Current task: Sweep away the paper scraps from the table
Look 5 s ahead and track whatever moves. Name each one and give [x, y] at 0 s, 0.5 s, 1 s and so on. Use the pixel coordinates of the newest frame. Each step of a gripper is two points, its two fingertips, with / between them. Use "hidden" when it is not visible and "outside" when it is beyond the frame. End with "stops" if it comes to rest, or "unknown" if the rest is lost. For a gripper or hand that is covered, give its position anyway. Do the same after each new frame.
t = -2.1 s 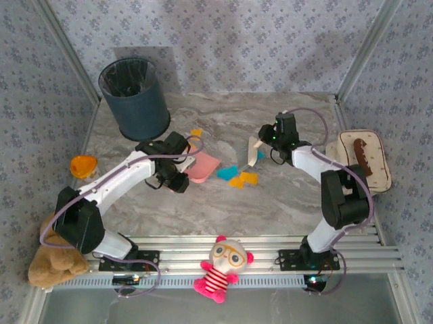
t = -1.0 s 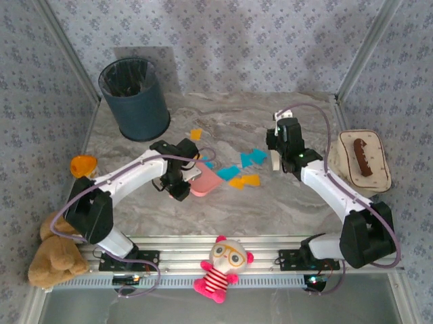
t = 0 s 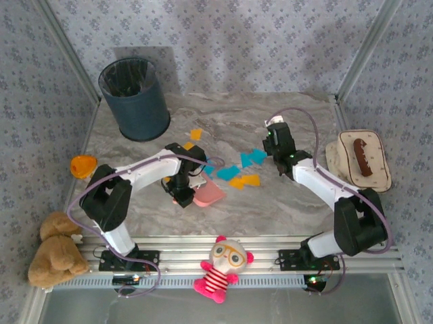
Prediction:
pink dustpan: [203, 190] [206, 189] [208, 188] [210, 185] [211, 184] [212, 182] stops
cream hand brush: [277, 161] [268, 163] [255, 167] [246, 169] [238, 171] [236, 172] [235, 171] [244, 163] [247, 157] [239, 158] [232, 164]
blue paper scrap: [227, 173] [227, 173] [227, 173] [227, 174] [226, 175] [222, 180] [218, 184] stops
blue paper scrap: [246, 160] [246, 160] [236, 164] [228, 166] [222, 168] [220, 169] stops
blue paper scrap: [258, 156] [256, 157] [242, 163] [232, 165] [225, 167] [223, 166] [221, 164] [221, 163] [221, 162] [221, 163] [219, 165]
orange paper scrap: [250, 180] [250, 180] [250, 180] [242, 182] [235, 184] [231, 182] [229, 179] stops
orange paper scrap: [236, 182] [236, 182] [236, 182] [235, 186] [234, 189] stops
robot's left gripper: [180, 202]/[183, 205] [182, 201]/[185, 204] [184, 200]/[187, 203] [185, 196]/[188, 200] [187, 195]/[191, 199] [190, 195]/[194, 198] stops
robot's right gripper: [274, 137]/[279, 136] [257, 142]/[262, 140] [243, 146]/[248, 144] [232, 150]/[237, 148] [226, 152]/[230, 149] [222, 151]/[226, 148] [223, 149]/[227, 147] [235, 141]/[240, 139] [241, 136]/[246, 134] [225, 141]/[229, 138] [219, 147]/[223, 144]

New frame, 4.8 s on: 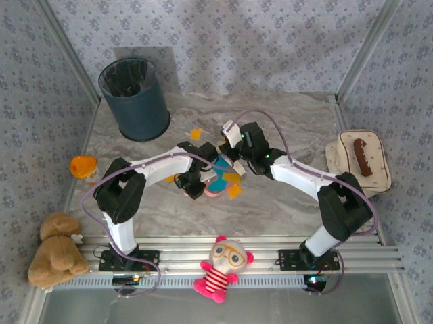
pink dustpan: [213, 180] [213, 180] [212, 181] [212, 183] [212, 185] [213, 185] [213, 184] [209, 176] [205, 166] [201, 154] [202, 154]
cream hand brush: [233, 162] [232, 167] [235, 165] [245, 162] [241, 166] [233, 165] [232, 163] [237, 163] [244, 165] [236, 173] [241, 171]
blue paper scrap: [217, 185] [216, 186] [217, 187] [217, 189] [218, 191] [218, 192] [218, 191] [213, 183] [208, 173] [204, 163] [204, 164]
blue paper scrap: [219, 171] [216, 171] [217, 172] [218, 175] [219, 176] [217, 178] [216, 178] [210, 170] [204, 160] [198, 148] [198, 148]
orange paper scrap: [231, 178] [229, 180] [231, 180] [234, 178] [233, 179] [226, 181] [222, 182] [217, 173] [213, 162] [209, 152] [209, 153]
robot's left gripper: [190, 192]/[194, 196] [190, 192]/[194, 196] [190, 193]/[193, 197] [190, 195]/[193, 199] [190, 197]/[194, 200] [191, 197]/[194, 201] [190, 196]/[194, 200] [189, 193]/[192, 196] [181, 184]/[185, 188] [179, 173]/[184, 176] [180, 174]/[185, 177]
robot's right gripper: [220, 145]/[224, 141] [218, 149]/[221, 145] [222, 144]/[226, 141] [240, 141]/[246, 139] [236, 146]/[242, 145] [224, 146]/[229, 144] [224, 145]/[229, 143] [232, 137]/[238, 135] [246, 146]/[251, 145] [237, 153]/[241, 152] [239, 151]/[244, 150]

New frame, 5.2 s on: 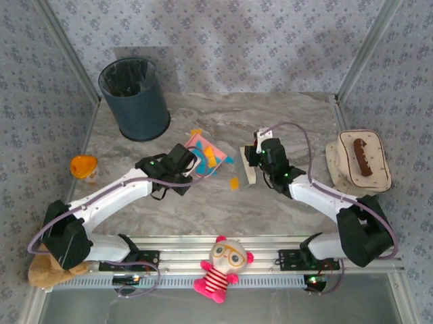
pink dustpan: [203, 157] [215, 173] [222, 183] [228, 188] [231, 189] [232, 187] [232, 184] [230, 181] [228, 176] stops
cream hand brush: [248, 166] [262, 159] [271, 159] [276, 162] [268, 163] [259, 168] [255, 175] [258, 169] [266, 153] [262, 145] [252, 147]
blue paper scrap: [204, 167] [215, 182] [223, 190] [229, 194] [233, 195] [234, 194] [234, 192] [233, 188] [231, 183] stops
blue paper scrap: [199, 152] [212, 166] [221, 179] [227, 186] [230, 187] [231, 186] [230, 184] [229, 181] [227, 177] stops
blue paper scrap: [227, 159] [245, 149] stops
orange paper scrap: [210, 157] [223, 171] [230, 181] [236, 187] [240, 188] [241, 186] [240, 183] [237, 180] [234, 176] [232, 174] [232, 173]
orange paper scrap: [234, 183] [249, 169] [252, 169] [253, 169] [253, 169] [249, 171] [243, 175] [238, 174] [234, 168] [232, 166] [232, 165]
robot's left gripper: [181, 179]/[186, 182] [191, 189]/[195, 193] [200, 195]/[203, 199] [205, 199]/[208, 203] [208, 198]/[211, 202] [210, 196]/[213, 200] [208, 194]/[211, 198] [208, 192]/[211, 195] [206, 189]/[209, 192] stops
robot's right gripper: [248, 146]/[253, 145] [263, 135]/[268, 135] [270, 129]/[276, 129] [277, 140]/[282, 140] [264, 142]/[269, 141] [252, 148]/[256, 146] [246, 153]/[251, 151] [249, 150]/[253, 147] [264, 133]/[269, 131] [255, 124]/[260, 122] [240, 131]/[244, 128]

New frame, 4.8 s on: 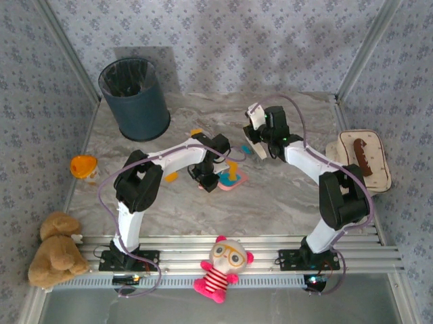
pink dustpan: [227, 173] [227, 173] [227, 173] [227, 173] [226, 174] [227, 173] [227, 173] [227, 172] [225, 164] [213, 137] [200, 111]
cream hand brush: [255, 143] [248, 154] [246, 163] [246, 166] [254, 163] [259, 159] [249, 163] [250, 161] [263, 157] [267, 157] [271, 158]
blue paper scrap: [229, 180] [229, 180] [229, 180] [229, 180] [229, 181] [229, 180] [229, 180] [229, 179] [227, 171] [214, 144] [201, 117]
blue paper scrap: [225, 176] [225, 176] [225, 176] [225, 176] [225, 176] [225, 175] [225, 175] [225, 174] [223, 165] [210, 137] [197, 109]
blue paper scrap: [245, 149] [240, 153] [235, 163] [233, 165] [234, 167] [234, 165] [234, 166] [233, 166] [231, 157] [218, 128] [205, 100]
orange paper scrap: [232, 173] [232, 173] [232, 174] [231, 176] [231, 175] [232, 173] [232, 174] [232, 173] [230, 165] [217, 136] [204, 107]
orange paper scrap: [232, 165] [232, 165] [229, 168] [228, 169] [229, 167] [230, 166] [230, 166] [229, 167] [226, 157] [212, 129] [197, 101]
robot's left gripper: [204, 187]/[208, 190] [205, 187]/[208, 190] [205, 187]/[208, 190] [204, 187]/[208, 190] [204, 188]/[207, 191] [205, 187]/[208, 190] [205, 187]/[208, 190] [205, 186]/[209, 190] [207, 181]/[210, 184] [206, 159]/[211, 162] [192, 142]/[196, 144]
robot's right gripper: [246, 127]/[250, 124] [234, 139]/[238, 135] [231, 147]/[234, 144] [234, 148]/[237, 145] [242, 145]/[246, 142] [251, 141]/[256, 139] [238, 144]/[243, 141] [240, 143]/[244, 140] [261, 137]/[267, 136] [273, 139]/[279, 138] [275, 139]/[280, 139]

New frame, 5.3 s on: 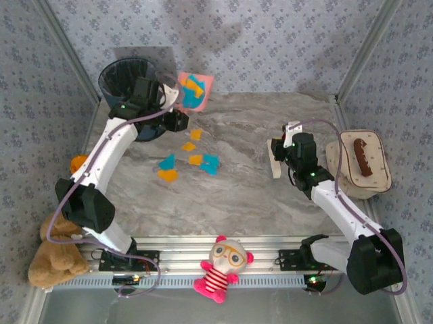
pink dustpan: [193, 95] [176, 69] [157, 64] [152, 62] [149, 63] [144, 60] [140, 57] [137, 57] [135, 62] [135, 70] [137, 83]
cream hand brush: [274, 159] [274, 159] [273, 160] [273, 160] [273, 161] [273, 161] [272, 163] [272, 164] [269, 164] [265, 164] [255, 163]
blue paper scrap: [193, 101] [174, 75] [153, 70] [146, 68] [143, 69] hidden hidden hidden hidden hidden hidden
blue paper scrap: [189, 92] [173, 67] [152, 65] [145, 64] hidden hidden hidden hidden hidden hidden hidden
blue paper scrap: [197, 82] [177, 57] [156, 55] [149, 54] hidden hidden hidden hidden hidden hidden hidden
orange paper scrap: [196, 90] [178, 63] [156, 59] [147, 58] [142, 63] [137, 63] hidden hidden hidden hidden hidden
orange paper scrap: [189, 84] [171, 60] [151, 59] [144, 60] [140, 65] [137, 66] hidden hidden hidden hidden hidden
robot's left gripper: [183, 122]/[188, 123] [173, 99]/[178, 98] [160, 93]/[164, 90] [157, 87]/[159, 83] [158, 88]/[159, 83] [158, 83]/[158, 78] [153, 76]/[152, 71] [153, 74]/[151, 69] [152, 72]/[149, 67] [151, 83]/[151, 79] [147, 110]/[150, 107]
robot's right gripper: [275, 139]/[281, 138] [275, 139]/[281, 139] [275, 140]/[280, 140] [275, 140]/[280, 140] [274, 141]/[280, 141] [274, 142]/[280, 142] [274, 143]/[279, 143] [274, 144]/[279, 143] [274, 144]/[279, 144] [272, 144]/[277, 144] [264, 142]/[268, 142]

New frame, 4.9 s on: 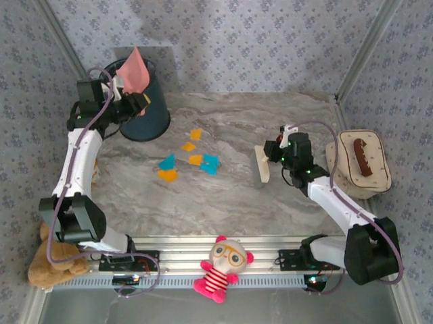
pink dustpan: [134, 76] [151, 110] [151, 124] [150, 126] [150, 128] [150, 129] [153, 130] [156, 131] [159, 133] [160, 134] [165, 136]
cream hand brush: [261, 164] [233, 158] [205, 146] [196, 142] [206, 146] [216, 151] [216, 146] [212, 139] [207, 133] [211, 133] [224, 140]
orange paper scrap: [196, 134] [196, 134] [196, 134] hidden hidden [206, 136] [213, 144] [222, 155] [226, 159] stops
orange paper scrap: [188, 146] [188, 146] [188, 146] [187, 147] [196, 151] [204, 154] hidden hidden hidden hidden hidden
orange paper scrap: [196, 159] [196, 159] [196, 159] [196, 159] [202, 163] [209, 167] [217, 169] [224, 171] stops
blue paper scrap: [209, 164] [209, 164] [209, 164] [209, 164] [215, 166] [221, 169] [228, 170] [235, 171] stops
robot's left gripper: [146, 104]/[149, 101] [153, 139]/[157, 138] [151, 153]/[156, 152] [150, 155]/[154, 154] [150, 157]/[154, 156] [150, 158]/[155, 157] [154, 159]/[159, 158] [156, 160]/[161, 159] [157, 161]/[161, 160] [158, 161]/[163, 161] [161, 163]/[165, 163]
robot's right gripper: [267, 143]/[272, 143] [241, 136]/[245, 136] [216, 123]/[220, 125] [209, 120]/[212, 122] [213, 124]/[216, 126] [226, 128]/[230, 129] [237, 131]/[242, 132] [230, 119]/[234, 120] [218, 111]/[221, 112] [222, 112]/[226, 114] [236, 120]/[240, 122]

